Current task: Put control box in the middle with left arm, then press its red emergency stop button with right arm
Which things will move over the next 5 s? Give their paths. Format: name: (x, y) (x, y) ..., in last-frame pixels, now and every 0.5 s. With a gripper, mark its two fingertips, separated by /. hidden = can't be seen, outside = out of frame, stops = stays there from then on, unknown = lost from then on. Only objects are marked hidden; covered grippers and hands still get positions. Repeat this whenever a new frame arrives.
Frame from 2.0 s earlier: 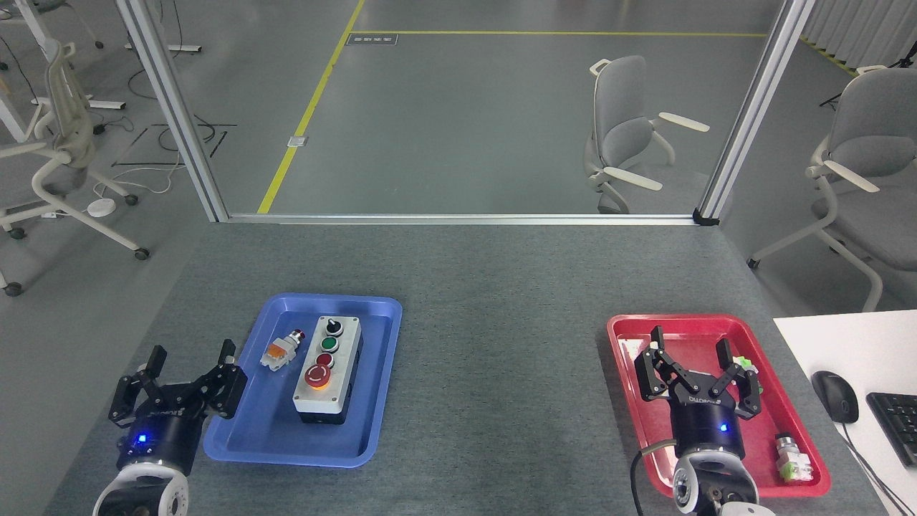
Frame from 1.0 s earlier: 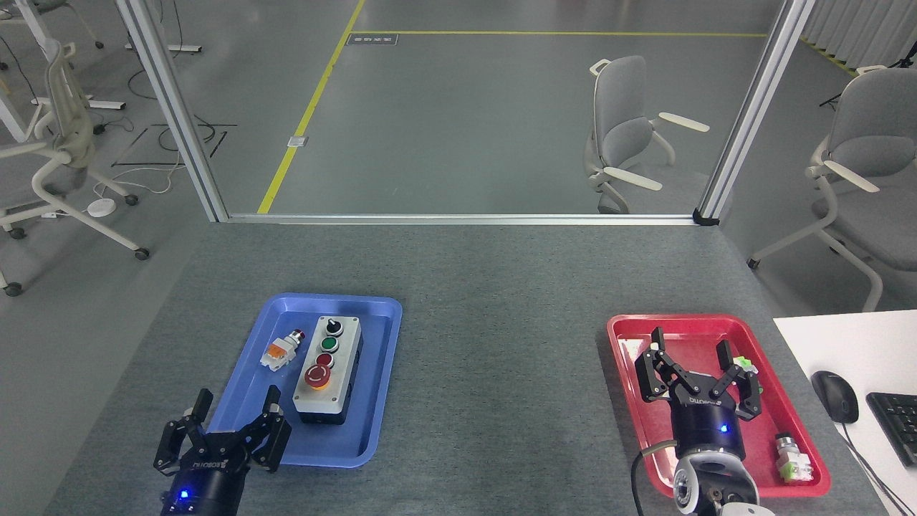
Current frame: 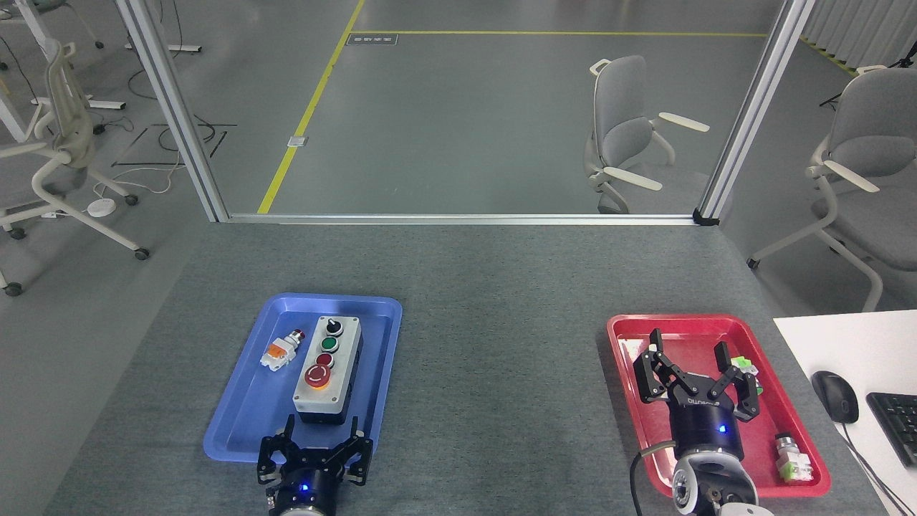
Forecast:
grey control box with buttons: (328, 368) (328, 368) (328, 368) (329, 366) (350, 335) (431, 322) (508, 358) (531, 388) (532, 396) (529, 404) (522, 409)
robot's left gripper: (291, 418)/(348, 418) (288, 408)/(344, 408) (288, 393)/(343, 391) (318, 377)/(318, 377) (314, 342)/(314, 342) (428, 324)/(428, 324) (504, 367)/(504, 367) (515, 394)/(523, 399) (501, 392)/(538, 415) (491, 402)/(535, 432) (483, 405)/(532, 435)

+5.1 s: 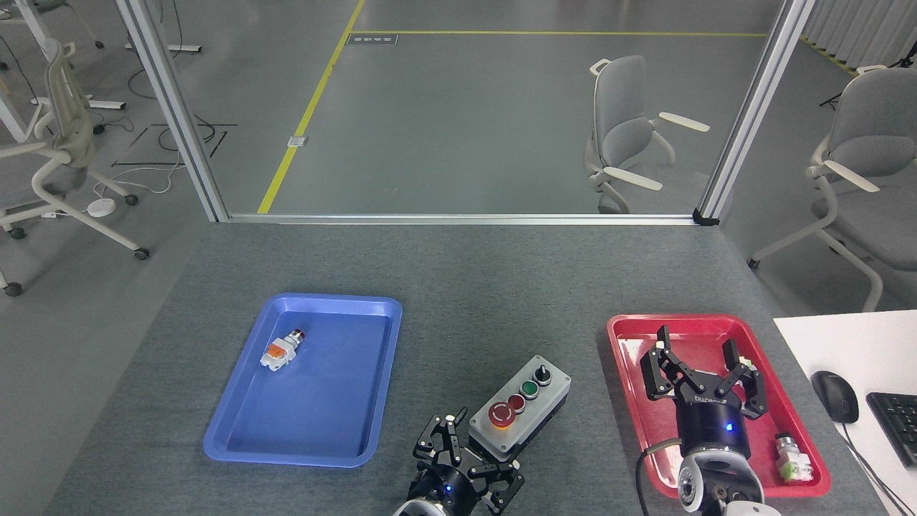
robot's left gripper: (464, 410)/(513, 440) (367, 402)/(423, 426) (206, 314)/(265, 306) (166, 314)/(224, 301) (165, 315)/(224, 302) (173, 347)/(232, 335) (216, 375)/(271, 362) stops
robot's right gripper: (723, 340)/(663, 330) (725, 338)/(666, 328) (674, 319)/(645, 320) (587, 332)/(587, 332) (501, 369)/(501, 369) (485, 397)/(485, 397) (485, 406)/(485, 406) (482, 411)/(482, 411) (537, 340)/(512, 352) (665, 309)/(612, 313) (724, 330)/(663, 323)

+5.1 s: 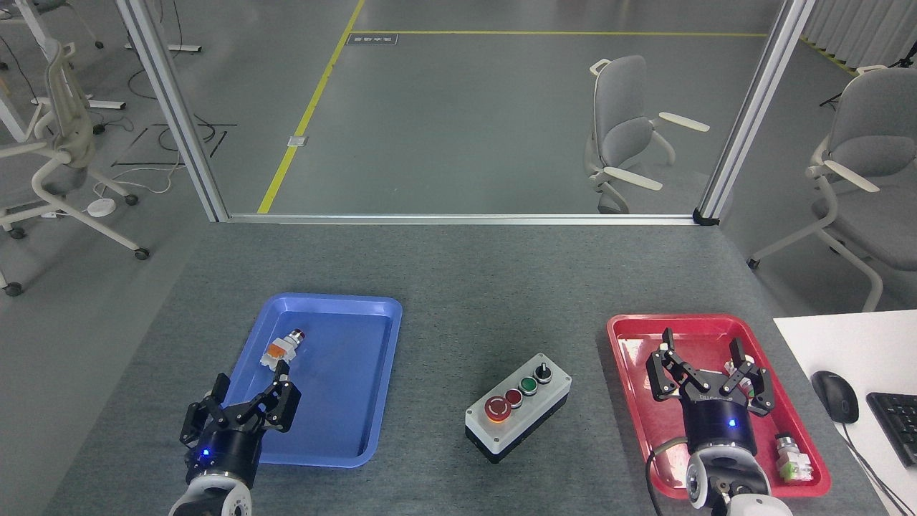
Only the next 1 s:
robot's right gripper: (731, 340)/(670, 333) (743, 380)/(679, 371) (733, 391)/(671, 383)

